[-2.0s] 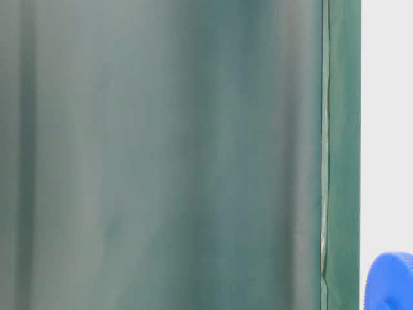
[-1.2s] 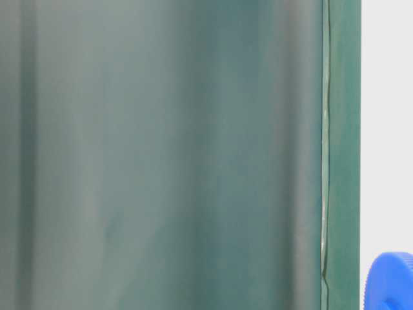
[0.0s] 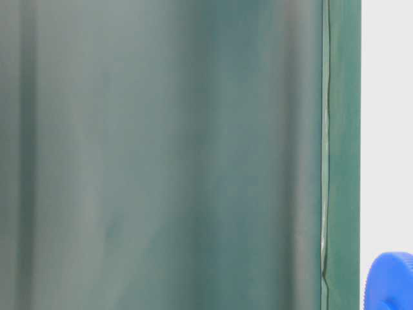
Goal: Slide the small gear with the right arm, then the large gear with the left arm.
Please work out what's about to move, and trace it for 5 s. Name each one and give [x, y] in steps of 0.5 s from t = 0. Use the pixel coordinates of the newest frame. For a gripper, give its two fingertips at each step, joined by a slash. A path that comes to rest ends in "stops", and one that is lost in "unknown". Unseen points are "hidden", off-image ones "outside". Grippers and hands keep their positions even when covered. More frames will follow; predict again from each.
small blue gear: hidden hidden hidden [392, 26] [395, 113] [396, 210] [398, 227] [398, 213] [397, 129] [396, 25] hidden
large blue gear: [390, 285] [390, 285] [390, 285] [390, 285] [391, 287] [392, 294] [393, 300] stops
right gripper: outside outside outside outside [379, 119]/[382, 113] [380, 214]/[383, 208] [384, 233]/[387, 227] [384, 219]/[387, 213] [386, 129]/[389, 123] [387, 9]/[389, 4] outside

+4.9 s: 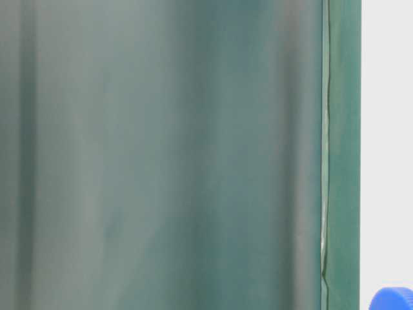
large blue gear: [393, 300] [393, 300] [393, 300] [393, 300] [393, 300] [393, 300] [393, 300] [392, 299] [391, 295] [390, 264] [389, 208]

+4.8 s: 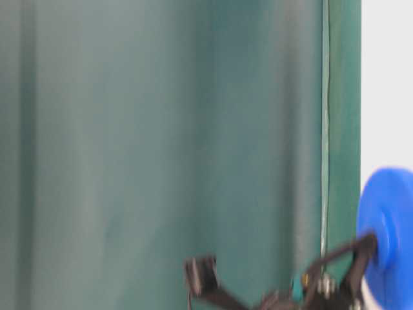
large blue gear: [388, 240] [390, 154] [391, 69] [391, 35] [391, 37] [392, 104] [394, 210] [394, 274] [393, 287] [393, 295] [394, 300]
left gripper: [372, 236]/[375, 243] [373, 138]/[376, 144] [373, 40]/[377, 44] [374, 2]/[378, 6] [374, 5]/[378, 10] [379, 94]/[383, 100] [386, 217]/[389, 223] outside outside outside outside

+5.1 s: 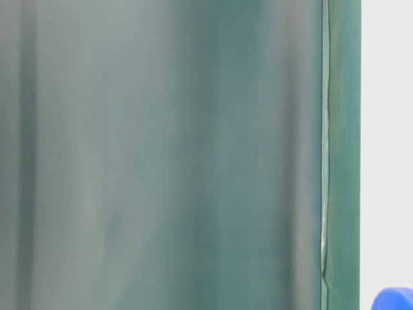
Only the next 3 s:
right gripper: outside outside outside [267, 9]/[274, 5] [260, 16]/[267, 10] stops
left gripper: outside [313, 305]/[319, 308] [310, 307]/[315, 309] [290, 304]/[297, 307] outside outside outside

